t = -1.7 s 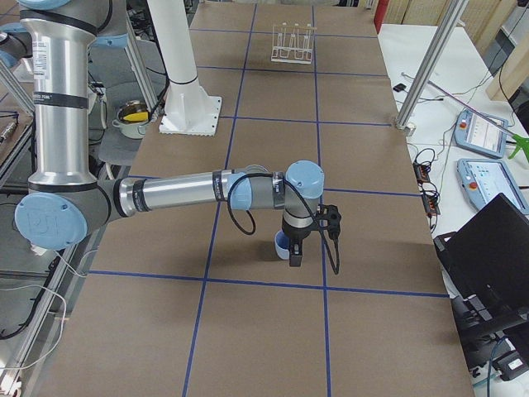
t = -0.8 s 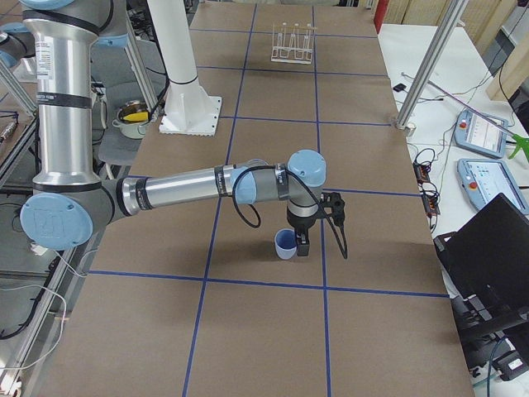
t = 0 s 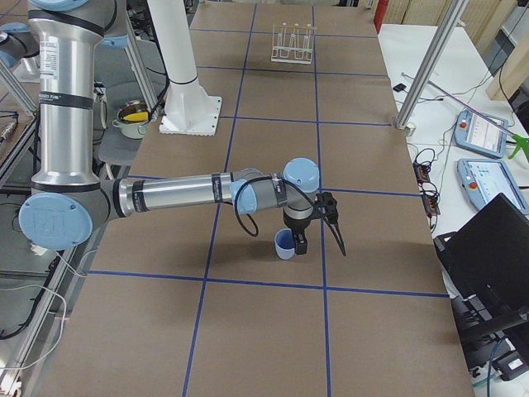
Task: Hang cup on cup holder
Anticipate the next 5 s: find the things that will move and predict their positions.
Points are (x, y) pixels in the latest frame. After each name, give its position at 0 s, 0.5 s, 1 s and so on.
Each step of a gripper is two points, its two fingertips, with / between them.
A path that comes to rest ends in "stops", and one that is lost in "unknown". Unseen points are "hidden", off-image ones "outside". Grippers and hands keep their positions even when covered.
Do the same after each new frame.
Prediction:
light blue cup: (285, 244) (285, 244) (285, 244) (286, 239) (290, 226) hidden hidden hidden (283, 104) (276, 83) (269, 63)
robot's left gripper: outside outside outside outside outside outside outside outside (301, 4)/outside (285, 16)/(285, 1) (263, 31)/(266, 13)
robot's right gripper: (292, 225)/(298, 251) (290, 233)/(296, 257) (286, 239)/(290, 258) (287, 248)/(288, 251) (293, 232)/(293, 233) (299, 198)/(299, 199) (300, 160)/(300, 161) (294, 134)/(294, 135) (283, 118)/(283, 119) (275, 100)/(275, 101) (269, 77)/(270, 78)

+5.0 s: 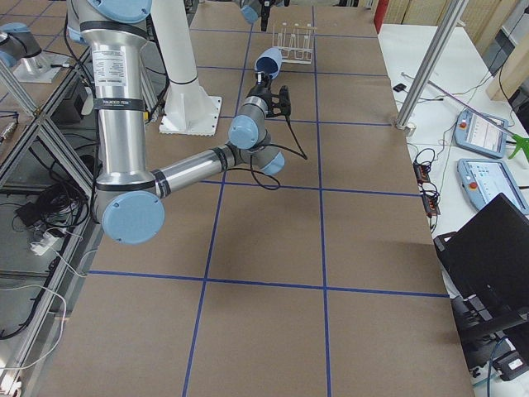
light blue cup: (269, 62) (260, 54) (252, 47) (248, 44) (244, 40) (244, 40) (244, 40) (245, 39) (245, 39) (250, 38) (263, 38)
robot's left gripper: (263, 31)/(265, 14) (250, 37)/(254, 18) (250, 40)/(254, 22) (250, 42)/(255, 24) (250, 43)/(255, 25) (249, 43)/(254, 26) (247, 43)/(251, 26) (247, 42)/(250, 27) (247, 41)/(249, 27) (249, 40)/(251, 26) (262, 37)/(263, 24)
robot's right gripper: (269, 76)/(269, 77) (262, 64)/(262, 65) (251, 62)/(251, 63) (244, 59)/(245, 59) (244, 55)/(244, 56) (244, 55)/(244, 56) (245, 55)/(246, 56) (246, 55)/(246, 56) (246, 51)/(249, 60) (251, 58)/(257, 78) (272, 86)/(277, 109)

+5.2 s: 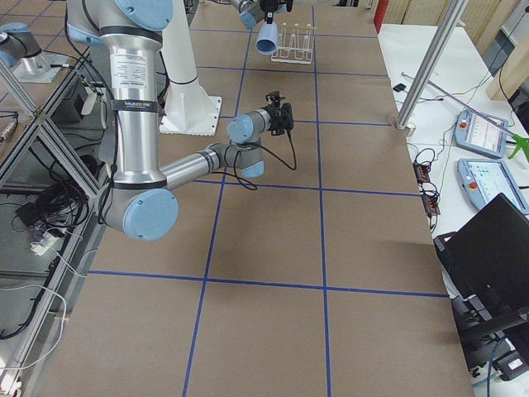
light blue cup: (267, 38) (283, 35) (294, 27) (298, 17) (304, 15) (308, 19) (311, 23) (311, 26) (308, 28) (305, 30) (306, 32)
robot's left gripper: (267, 37)/(269, 25) (285, 36)/(286, 28) (295, 23)/(294, 21) (299, 7)/(297, 9) (304, 7)/(301, 13) (309, 13)/(307, 20) (312, 16)/(309, 23) (315, 21)/(312, 28) (308, 22)/(304, 29) (305, 23)/(302, 29) (307, 27)/(304, 33)
robot's right gripper: (282, 98)/(285, 120) (307, 132)/(306, 156) (314, 168)/(314, 191) (310, 203)/(315, 225) (299, 224)/(307, 248) stops

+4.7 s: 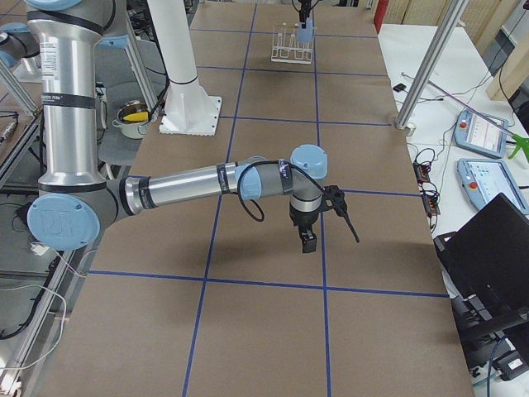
light blue cup: (305, 31) (306, 34) (307, 38) (307, 42) stops
robot's left gripper: (306, 25)/(303, 31) (308, 29)/(305, 35) (308, 32)/(305, 38) (308, 37)/(306, 43) (309, 37)/(304, 45) (314, 27)/(309, 36) (315, 3)/(309, 12) outside outside stops
robot's right gripper: (297, 226)/(306, 251) (297, 226)/(306, 251) (297, 227)/(306, 251) (297, 227)/(305, 252) (296, 228)/(305, 253) (296, 230)/(304, 255) (296, 234)/(303, 260) (298, 234)/(303, 262) stops

